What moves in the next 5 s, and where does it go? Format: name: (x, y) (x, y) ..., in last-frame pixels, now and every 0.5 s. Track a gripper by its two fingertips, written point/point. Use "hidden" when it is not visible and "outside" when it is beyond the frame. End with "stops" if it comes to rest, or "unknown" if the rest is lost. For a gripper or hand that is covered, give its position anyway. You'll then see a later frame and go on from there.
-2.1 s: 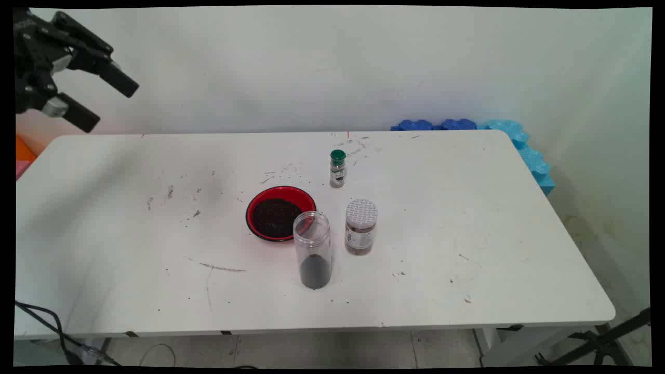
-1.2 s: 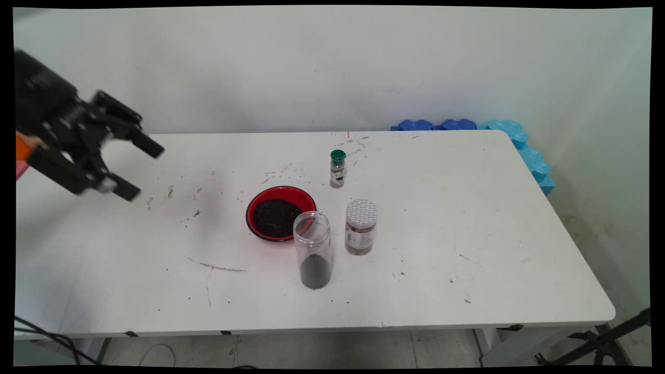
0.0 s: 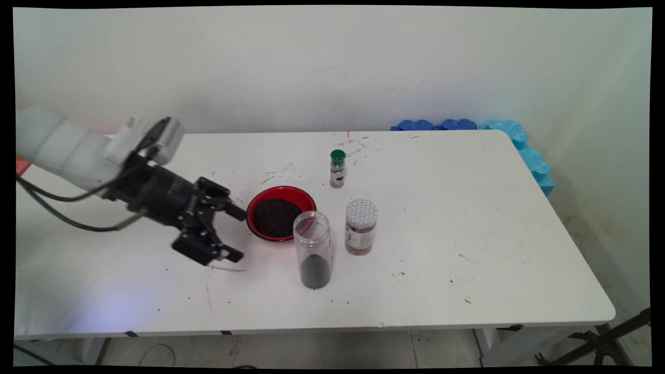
clear plastic jar: (313, 250) (313, 250) (313, 250) (313, 250) (313, 250) (312, 246) (300, 232) (280, 213) (269, 207) (265, 207) (263, 208)
black two-finger gripper: (241, 258)/(245, 217) (280, 259)/(283, 219) (297, 260)/(299, 220) (311, 261)/(313, 221) (312, 264)/(314, 224) (312, 257)/(312, 227) (298, 242)/(299, 213) (279, 219)/(280, 196) (270, 204)/(268, 190) (269, 195)/(263, 193) (268, 190)/(258, 197)

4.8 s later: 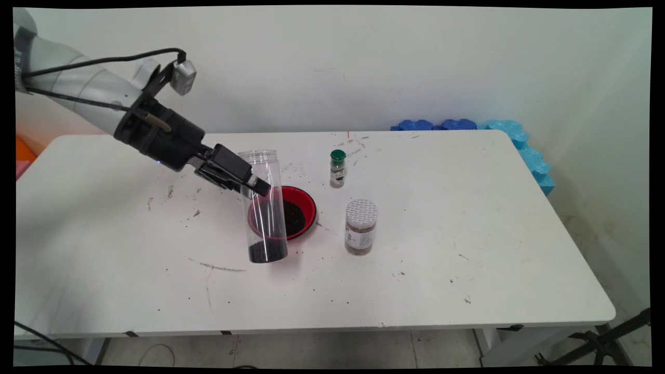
clear plastic jar: (263, 207) (264, 210) (265, 214) (269, 214) (276, 208) (284, 202) (290, 198) (296, 193) (301, 187) (304, 178) (308, 168)
black two-finger gripper: (268, 190)/(260, 194) (268, 189)/(255, 202) (268, 188)/(250, 209) (270, 186)/(249, 213) (276, 182)/(254, 211) (282, 179)/(259, 209) (286, 175)/(264, 207) (291, 172)/(268, 205) (294, 168)/(272, 201) (296, 163)/(281, 194) (298, 156)/(291, 184)

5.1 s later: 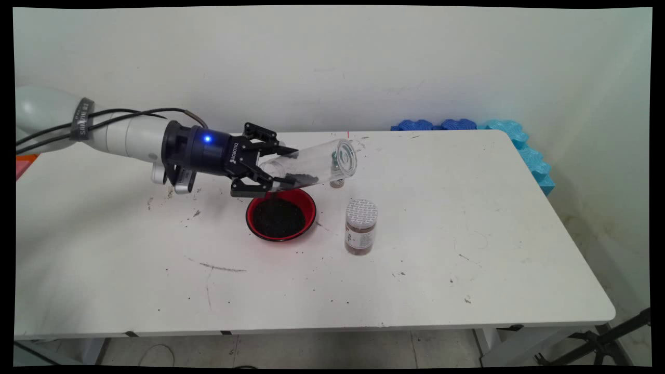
clear plastic jar: (309, 165) (310, 161) (311, 156) (314, 145) (316, 141) (317, 140) (317, 140) (308, 156) (299, 171) (290, 182) (281, 182)
black two-finger gripper: (298, 154)/(294, 181) (298, 150)/(297, 177) (299, 146)/(299, 175) (300, 137)/(302, 167) (301, 134)/(303, 164) (302, 132)/(304, 163) (303, 132)/(304, 163) (298, 140)/(292, 170) (293, 148)/(281, 177) (288, 155)/(272, 180) (282, 162)/(270, 176)

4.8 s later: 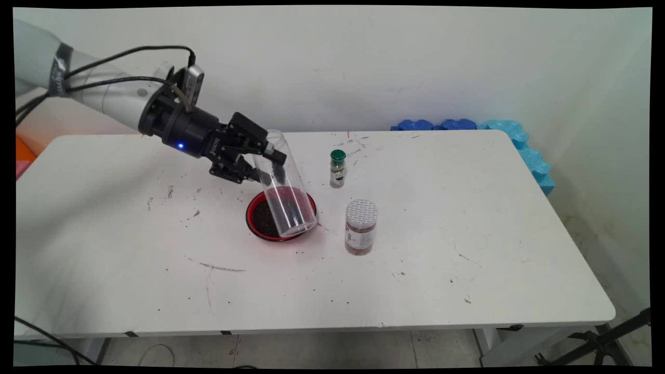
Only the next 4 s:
clear plastic jar: (284, 183) (277, 182) (281, 179) (287, 174) (296, 165) (300, 162) (300, 174) (298, 205) (300, 233)
black two-finger gripper: (284, 160)/(269, 179) (279, 166)/(272, 171) (280, 172)/(278, 164) (285, 176)/(286, 156) (294, 173)/(295, 147) (299, 171)/(300, 144) (299, 183)/(299, 155) (297, 214)/(298, 186) (298, 244)/(299, 214)

